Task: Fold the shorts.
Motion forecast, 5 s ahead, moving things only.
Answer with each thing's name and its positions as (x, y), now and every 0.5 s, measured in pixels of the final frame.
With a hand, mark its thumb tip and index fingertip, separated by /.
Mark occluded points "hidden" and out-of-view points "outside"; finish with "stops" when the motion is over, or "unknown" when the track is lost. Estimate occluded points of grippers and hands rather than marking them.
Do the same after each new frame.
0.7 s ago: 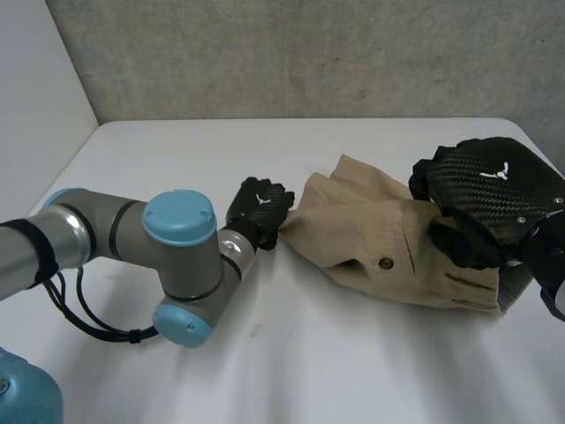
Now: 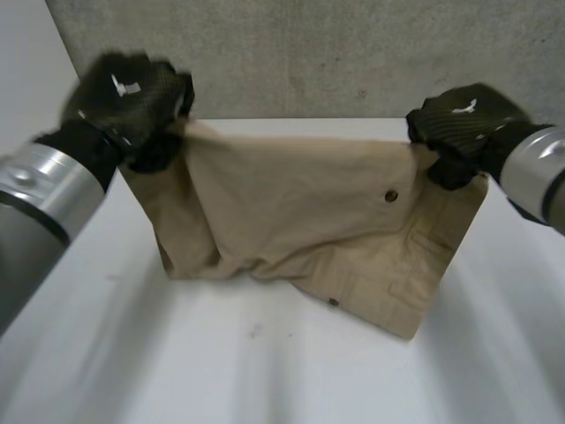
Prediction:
tan shorts: (311, 219) (303, 223) (296, 226) (290, 229) (290, 228) (290, 231) (293, 239) (296, 245) (295, 242) (294, 231) (301, 225)
left black-gloved robot hand: (177, 140)/(185, 120) (183, 200)/(193, 181) (189, 261)/(200, 243) (193, 307)/(204, 290) (191, 300)/(200, 282) (190, 302)/(199, 281) (182, 305)/(192, 283) (175, 305)/(185, 285) (172, 304)/(181, 284) (166, 283)/(173, 264) (176, 211)/(182, 192)
right black-gloved robot hand: (431, 171)/(418, 146) (420, 217)/(407, 189) (409, 263)/(396, 233) (404, 294)/(390, 260) (414, 271)/(399, 235) (408, 281)/(398, 271) (423, 298)/(414, 290) (435, 312)/(423, 295) (423, 312)/(402, 269) (417, 279)/(411, 264) (429, 219)/(420, 203)

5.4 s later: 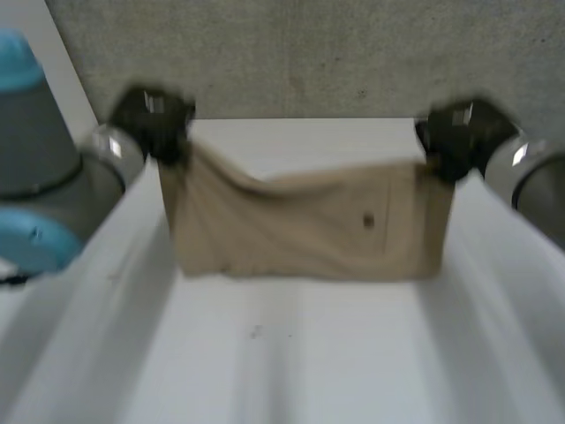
tan shorts: (306, 220) (275, 126) (294, 234) (294, 229) (291, 222) (287, 230) (294, 291) (289, 309) (288, 311) (286, 311) (283, 310)
left black-gloved robot hand: (185, 154)/(189, 135) (157, 156)/(164, 135) (185, 298)/(190, 276) (174, 229)/(177, 208) (166, 202)/(167, 182) (154, 239)/(160, 212) (152, 377)/(185, 316) (183, 270)/(211, 215) (215, 239)/(234, 210) (214, 227)/(226, 212) (190, 237)/(201, 223)
right black-gloved robot hand: (438, 171)/(427, 155) (423, 167)/(411, 149) (406, 332)/(387, 292) (391, 313)/(375, 262) (378, 302)/(362, 263) (392, 279)/(382, 261) (435, 330)/(412, 305) (435, 342)/(411, 311) (432, 348)/(408, 316) stops

